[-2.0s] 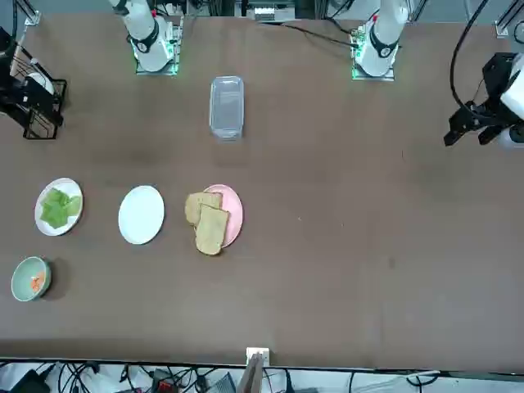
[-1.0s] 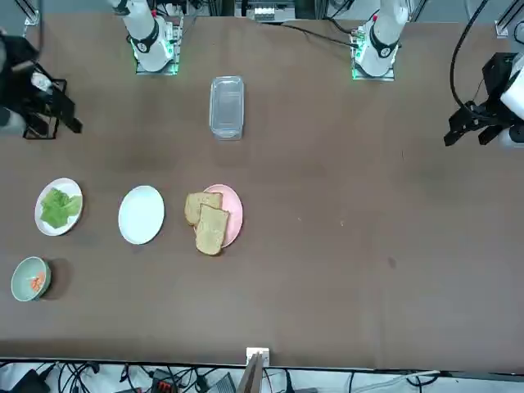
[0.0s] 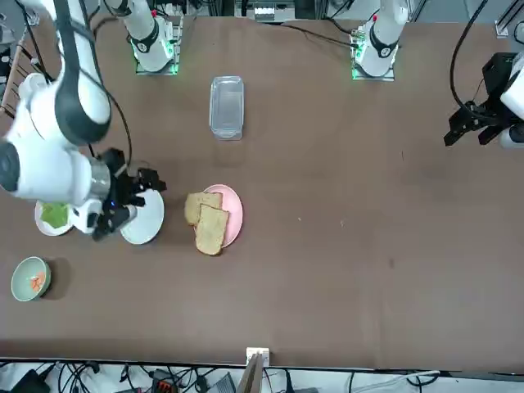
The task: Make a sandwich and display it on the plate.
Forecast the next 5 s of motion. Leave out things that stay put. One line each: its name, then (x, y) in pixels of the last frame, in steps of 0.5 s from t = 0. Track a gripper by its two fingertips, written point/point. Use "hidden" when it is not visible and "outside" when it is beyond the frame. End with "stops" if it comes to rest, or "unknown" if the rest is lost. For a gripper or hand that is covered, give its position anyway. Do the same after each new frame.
bread slice: (212, 229) (212, 229) (212, 229) (212, 229) (212, 229) (212, 229) (212, 229) (212, 229) (212, 230) (210, 232) (198, 229)
left gripper: (166, 186)/(144, 204) (183, 206)/(164, 226) (187, 213)/(170, 233) (192, 219)/(177, 241) (195, 221)/(183, 245) (197, 224)/(187, 247) (202, 229)/(193, 250) (207, 235)/(200, 249) (208, 237)/(204, 244) (205, 239)/(203, 244) (194, 235)/(191, 239)

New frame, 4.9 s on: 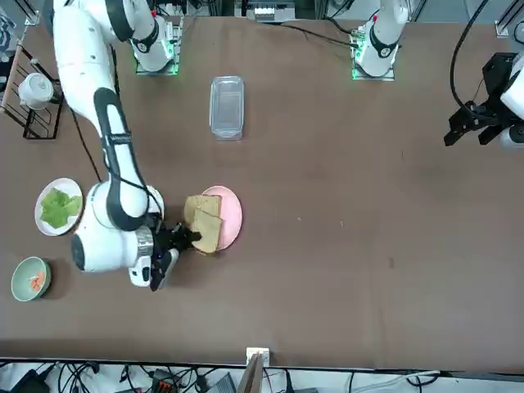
bread slice: (206, 231) (175, 224) (141, 222) (124, 222) (120, 227) (118, 219) (117, 222) (118, 226) (124, 224) (128, 222) (131, 220)
left gripper: (201, 237)/(199, 241) (170, 230)/(168, 234) (133, 227)/(132, 231) (115, 226)/(114, 230) (110, 230)/(109, 233) (110, 219)/(107, 223) (110, 220)/(107, 224) (111, 224)/(108, 228) (116, 223)/(114, 227) (120, 222)/(118, 225) (123, 220)/(121, 223)

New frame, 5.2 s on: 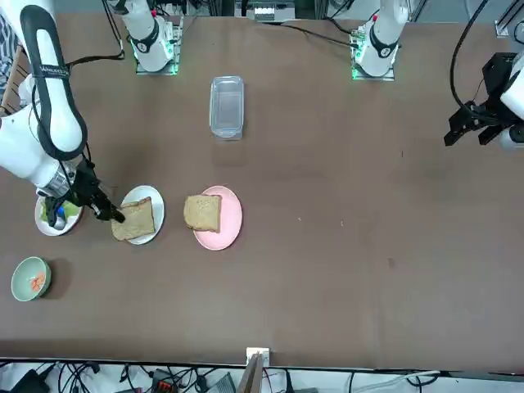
left gripper: (124, 219)/(122, 222) (125, 218)/(123, 221) (127, 218)/(125, 221) (128, 218)/(126, 221) (129, 219)/(126, 222) (123, 219)/(120, 223) (111, 213)/(108, 217) (96, 202)/(94, 206) (88, 195)/(86, 200) (75, 196)/(73, 201) (61, 212)/(59, 216)

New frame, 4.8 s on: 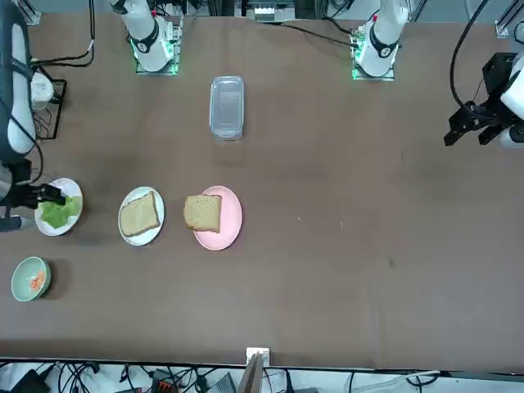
light green bowl: (31, 279) (31, 279) (31, 279) (31, 279) (31, 279) (26, 282) (21, 281) (38, 267) (74, 246) (103, 232) (125, 221)
orange-pink food pieces: (37, 282) (37, 282) (37, 282) (37, 282) (37, 282) (31, 285) (28, 282) (44, 267) (61, 255) hidden hidden
left gripper: (65, 199)/(64, 204) (57, 225)/(54, 228) (54, 249)/(48, 252) (59, 261)/(44, 263) (55, 268)/(46, 269) (50, 271)/(44, 271) (48, 267)/(44, 267) (64, 253)/(61, 255) (96, 237)/(93, 239) (121, 226)/(118, 229) (140, 218)/(138, 221)

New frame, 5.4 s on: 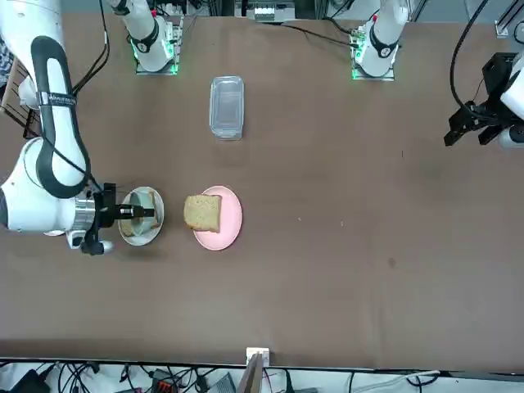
light green bowl: (141, 214) (141, 210) (142, 207) (141, 206) (139, 207) (137, 208) (135, 208) (132, 207) stops
left gripper: (155, 212)/(152, 215) (152, 208)/(150, 211) (149, 204)/(148, 207) (146, 202)/(144, 205) (140, 202)/(140, 205) (135, 202)/(135, 206) (132, 202)/(132, 206) (129, 201)/(129, 205) (128, 201)/(128, 205) stops

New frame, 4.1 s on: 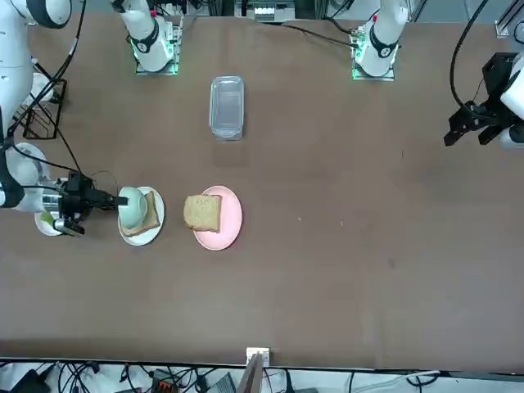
left gripper: (128, 201)/(128, 205) (126, 200)/(126, 204) (124, 199)/(124, 203) (123, 198)/(123, 203) (123, 199)/(123, 203) (122, 199)/(122, 203) (122, 199)/(122, 203) (122, 199)/(122, 203) (124, 196)/(124, 201) (122, 194)/(122, 198) (120, 192)/(120, 196)

